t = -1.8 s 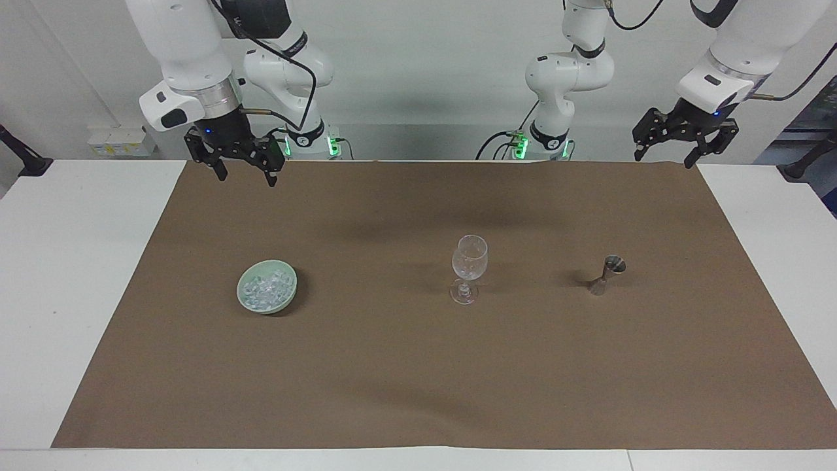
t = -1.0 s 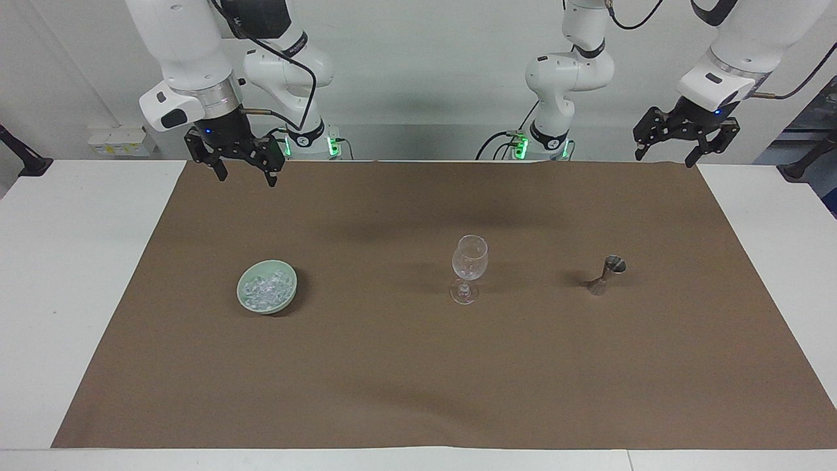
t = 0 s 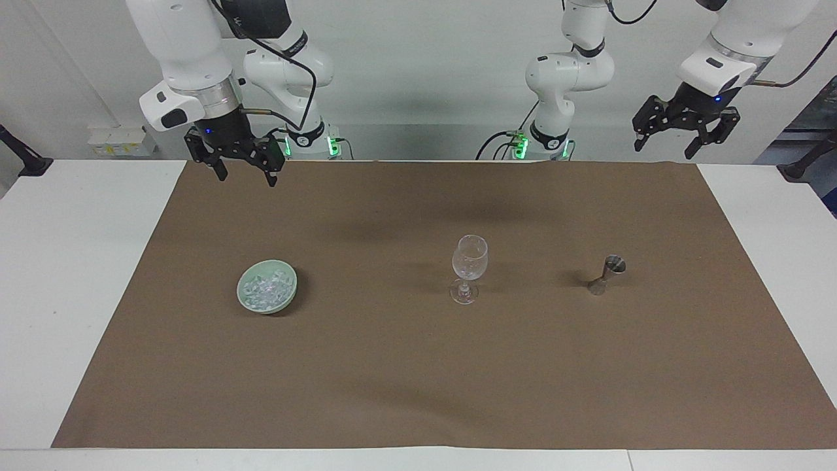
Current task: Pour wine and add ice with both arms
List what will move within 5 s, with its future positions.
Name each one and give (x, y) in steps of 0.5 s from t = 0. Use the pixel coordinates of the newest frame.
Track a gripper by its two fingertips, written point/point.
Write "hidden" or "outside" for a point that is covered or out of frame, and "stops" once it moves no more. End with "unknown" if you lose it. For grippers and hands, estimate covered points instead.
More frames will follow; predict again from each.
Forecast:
robot's left gripper: (639, 148)/(686, 154) (632, 148)/(677, 157) (629, 152)/(673, 160) (635, 161)/(680, 167) (642, 189)/(684, 190) (656, 207)/(693, 205) (645, 219)/(671, 206) (659, 240)/(665, 218) (657, 264)/(650, 233) (660, 280)/(644, 247) (648, 289)/(630, 256)

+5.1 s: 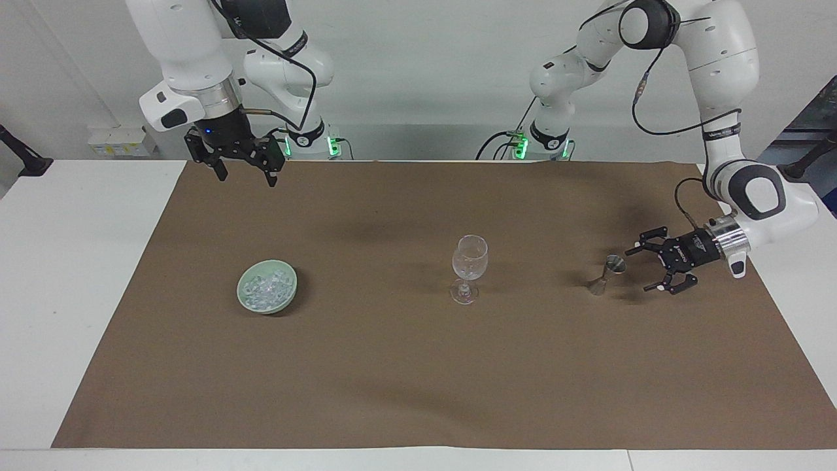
robot's left gripper: (646, 289)/(628, 257) (637, 288)/(619, 258) (630, 289)/(611, 259) (621, 291)/(602, 261) (619, 291)/(599, 262) (619, 294)/(598, 264) (618, 295)/(597, 266) (616, 296)/(595, 266) stops

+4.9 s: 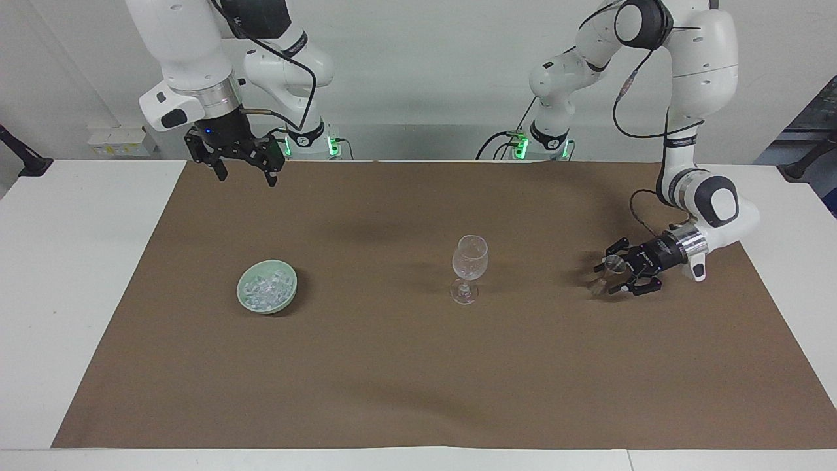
steel jigger: (607, 275) (608, 277) (608, 277) (611, 275) (599, 264) (579, 248) (554, 238) (528, 237) (510, 238) (507, 243) (504, 245)
robot's left gripper: (611, 292)/(597, 272) (605, 287)/(600, 279) (605, 287)/(600, 280) (607, 284)/(601, 277) (597, 275)/(592, 267) (575, 261)/(570, 252) (549, 249)/(544, 241) (521, 245)/(516, 237) (500, 250)/(496, 242) (504, 256)/(499, 249) (501, 257)/(497, 251)

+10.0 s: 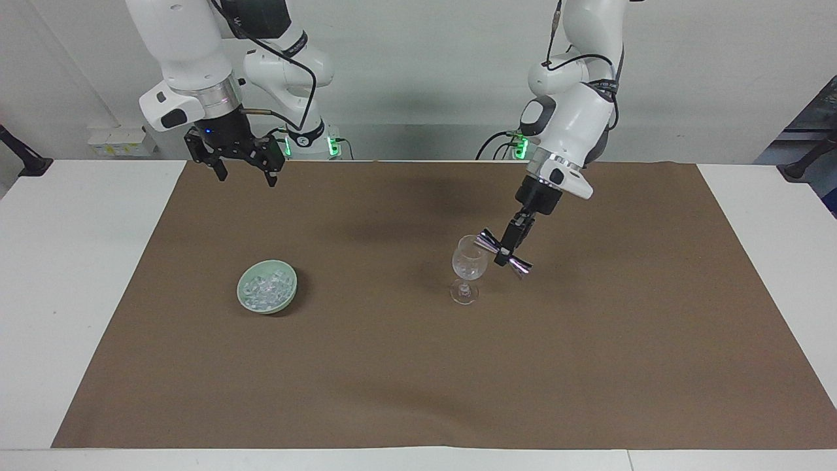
steel jigger: (504, 254) (501, 253) (500, 253) (499, 253) (498, 253) (498, 253) (496, 251) (510, 238) (540, 224) (583, 216) (583, 232)
robot's left gripper: (500, 265)/(502, 263) (499, 265)/(502, 263) (496, 264)/(498, 262) (496, 264)/(498, 263) (495, 264)/(497, 262) (495, 264)/(497, 263) (492, 263)/(494, 260) (503, 250)/(506, 247) (530, 230)/(533, 225) (579, 226)/(581, 220) (578, 244)/(578, 237)

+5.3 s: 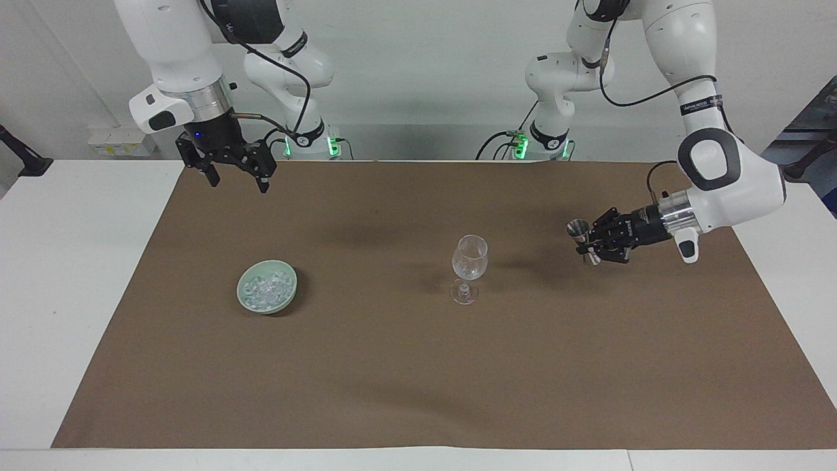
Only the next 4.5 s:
steel jigger: (583, 241) (603, 254) (611, 267) (612, 269) (608, 269) stops
robot's left gripper: (580, 252)/(579, 245) (596, 264)/(593, 256) (604, 276)/(600, 268) (606, 279)/(601, 271) (603, 279)/(598, 272) (602, 282)/(597, 275) (599, 282)/(594, 275) (596, 282)/(590, 275) (596, 283)/(589, 274) (598, 285)/(586, 270)
robot's right gripper: (218, 183)/(264, 189) (218, 183)/(264, 189) (218, 183)/(264, 189) (218, 183)/(263, 190) (218, 185)/(263, 191) (215, 203)/(259, 207) (228, 233)/(269, 235) (238, 247)/(277, 248) (247, 261)/(284, 261) (244, 269)/(281, 269)

